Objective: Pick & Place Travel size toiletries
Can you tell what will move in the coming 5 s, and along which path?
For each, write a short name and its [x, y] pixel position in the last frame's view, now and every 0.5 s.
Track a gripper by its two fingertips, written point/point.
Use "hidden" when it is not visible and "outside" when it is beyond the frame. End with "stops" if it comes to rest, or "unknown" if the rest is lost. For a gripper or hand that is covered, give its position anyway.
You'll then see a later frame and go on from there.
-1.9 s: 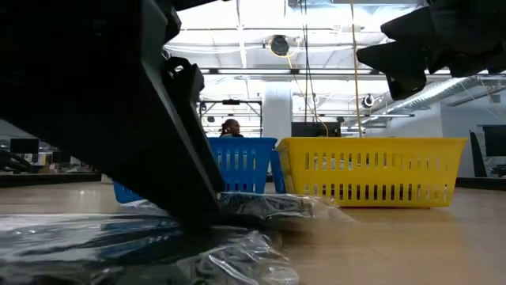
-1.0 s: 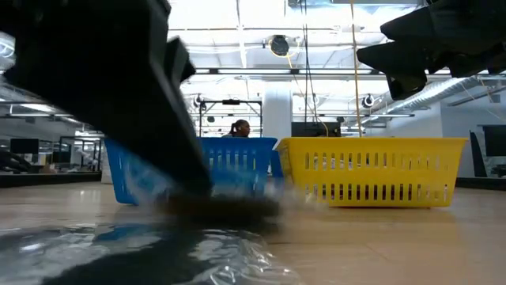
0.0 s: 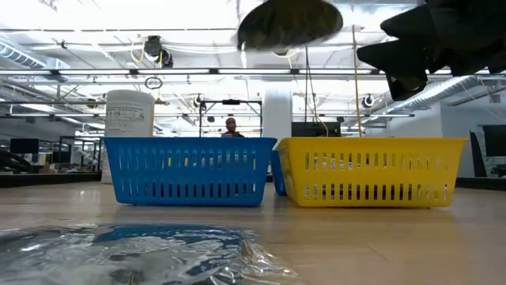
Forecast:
small round mirror in plastic wrap: [290, 22] [300, 13] [304, 12] [304, 10] [304, 11] [307, 25] [304, 35] [332, 87] [361, 106] [368, 111] [370, 109]
robot's left gripper: outside [296, 1]/[296, 1] outside outside outside [308, 5]/[308, 5] [309, 8]/[313, 10] [302, 4]/[306, 8] [304, 5]/[308, 8] stops
robot's right gripper: [373, 39]/[355, 62] outside/[339, 28] [328, 5]/[319, 36] outside/[301, 30] [306, 1]/[300, 32] [302, 27]/[301, 30] [302, 39]/[302, 42] [331, 84]/[331, 87] [359, 103]/[359, 106] [366, 109]/[366, 112] [370, 106]/[369, 109]

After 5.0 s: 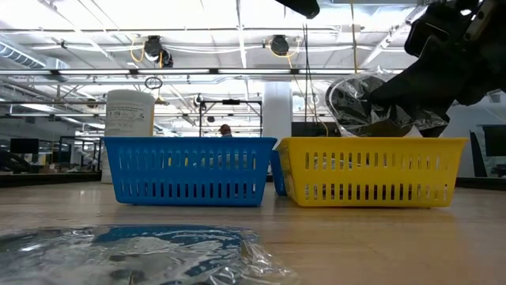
small round mirror in plastic wrap: [370, 109] [364, 118] [363, 114] [362, 125] [359, 141] [360, 157] [360, 174] [361, 184] stops
large round mirror in plastic wrap: [115, 258] [115, 258] [115, 258] [115, 258] [115, 258] [115, 258] [115, 258] [116, 259] [121, 260] [125, 261] [136, 262]
robot's left gripper: [305, 8]/[310, 11] [307, 14]/[313, 16] [307, 14]/[313, 16] [307, 14]/[313, 16] [307, 14]/[313, 16] [275, 37]/[277, 14] [39, 140]/[14, 122] outside [43, 188]/outside [31, 242]/outside outside
robot's right gripper: [370, 106]/[369, 109] [364, 119]/[363, 122] [363, 115]/[362, 122] [365, 111]/[361, 125] [358, 27]/[348, 52] [386, 23]/[365, 53] [398, 15]/[372, 47] outside/[390, 35] stops

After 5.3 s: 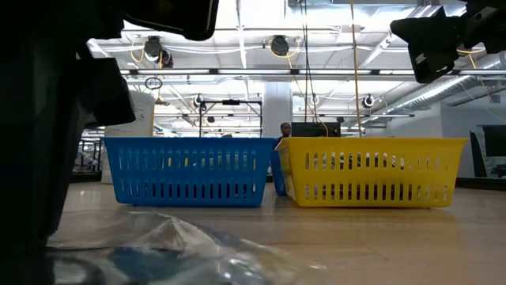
large round mirror in plastic wrap: [146, 263] [210, 146] [270, 44] [307, 14] [318, 14] [329, 15] [336, 16] [337, 18] [334, 21] [333, 37] [347, 61]
robot's left gripper: outside [85, 150]/[85, 150] [206, 12]/[206, 12] outside [284, 15]/[284, 15] [288, 9]/[288, 9] [292, 4]/[292, 4] [292, 4]/[292, 4] [291, 4]/[292, 4] [291, 5]/[292, 4] [288, 11]/[296, 5]
robot's right gripper: outside/[389, 34] outside/[389, 34] outside/[390, 34] outside/[367, 18] outside/[338, 10] outside/[335, 20] outside/[322, 23] [322, 10]/[318, 37] [321, 19]/[320, 29] [323, 35]/[322, 38] [338, 53]/[337, 56]

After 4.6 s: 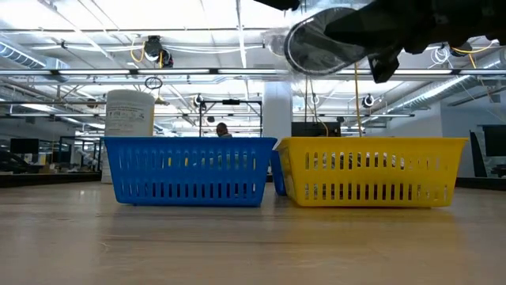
large round mirror in plastic wrap: [333, 41] [351, 66] [353, 85] [355, 103] [355, 115] [365, 133] [369, 140] stops
robot's left gripper: [290, 5]/[293, 3] [287, 14]/[298, 7] [285, 18]/[302, 7] [286, 18]/[303, 7] [285, 18]/[303, 7] [284, 20]/[301, 10] [279, 33]/[296, 26] [260, 74]/[274, 75] [239, 106]/[252, 109] [230, 122]/[242, 122] [229, 130]/[240, 130]
robot's right gripper: [323, 40]/[323, 43] [342, 63]/[341, 66] [348, 82]/[347, 84] [342, 111]/[342, 114] [344, 105]/[341, 114] [346, 50]/[338, 69] [361, 36]/[347, 57] [365, 41]/[349, 60] [361, 47]/[345, 61] [348, 71]/[336, 82] [346, 72]/[335, 83]

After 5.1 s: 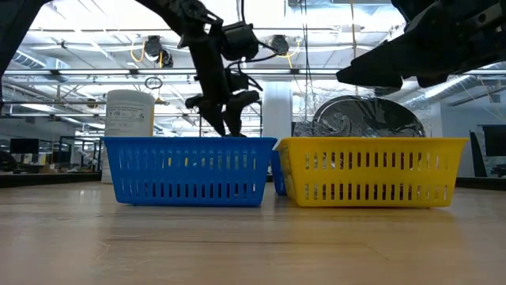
robot's left gripper: [227, 135]/[239, 136] [234, 152]/[245, 152] [236, 158]/[240, 158] [230, 154]/[234, 155] [203, 139]/[215, 140] [189, 147]/[206, 146] [190, 152]/[206, 152] [187, 170]/[202, 174] [191, 182]/[203, 185] [193, 174]/[204, 177] [210, 119]/[221, 118]
robot's right gripper: [347, 74]/[336, 84] [347, 74]/[335, 84] [347, 74]/[336, 84] [348, 79]/[337, 88] [345, 78]/[335, 87] [345, 77]/[335, 87] [345, 78]/[335, 87] [345, 81]/[335, 90] [344, 85]/[334, 93] stops

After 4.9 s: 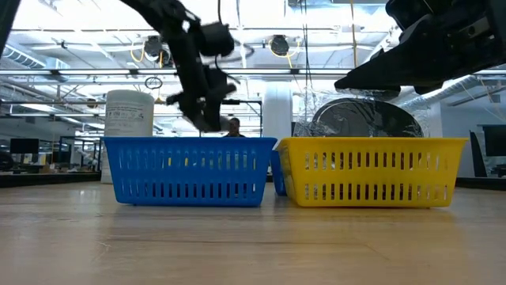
dark grey toiletry bottle: [210, 121] [217, 61] [221, 18] [218, 28] [209, 99] [214, 109] [211, 120] [206, 143] [201, 166] [198, 184] [198, 184]
robot's left gripper: [208, 131]/[219, 130] [217, 70]/[226, 62] [220, 38]/[226, 23] [206, 57]/[206, 38] [195, 124]/[189, 121] [200, 129]/[196, 125] [197, 132]/[197, 130] [194, 133]/[193, 132] [215, 58]/[224, 54] [185, 60]/[193, 54] [167, 81]/[169, 68]
robot's right gripper: [343, 86]/[334, 94] [336, 86]/[328, 94] [326, 32]/[319, 48] [325, 29]/[319, 46] [326, 29]/[319, 46] [326, 30]/[319, 47] [326, 30]/[319, 47] [326, 35]/[320, 51] [330, 42]/[323, 57] [370, 49]/[366, 59] [390, 55]/[388, 61]

